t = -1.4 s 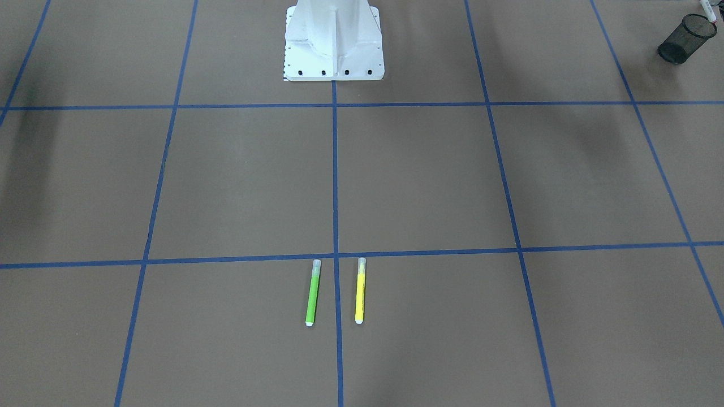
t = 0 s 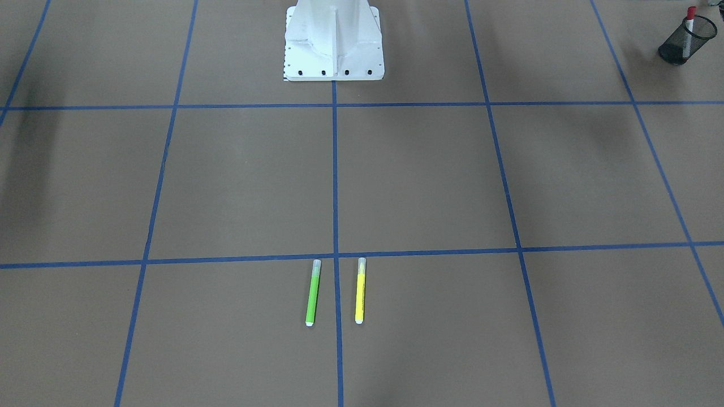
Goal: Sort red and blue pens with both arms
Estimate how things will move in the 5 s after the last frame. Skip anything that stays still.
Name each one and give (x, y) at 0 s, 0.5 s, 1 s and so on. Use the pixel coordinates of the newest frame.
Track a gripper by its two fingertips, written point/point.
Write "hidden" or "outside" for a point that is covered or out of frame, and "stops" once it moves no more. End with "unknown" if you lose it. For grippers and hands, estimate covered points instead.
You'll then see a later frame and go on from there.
robot's left gripper: outside/(666, 7) outside/(677, 5) outside outside outside outside outside outside/(710, 132) outside/(709, 134) outside/(713, 129) outside/(714, 124)

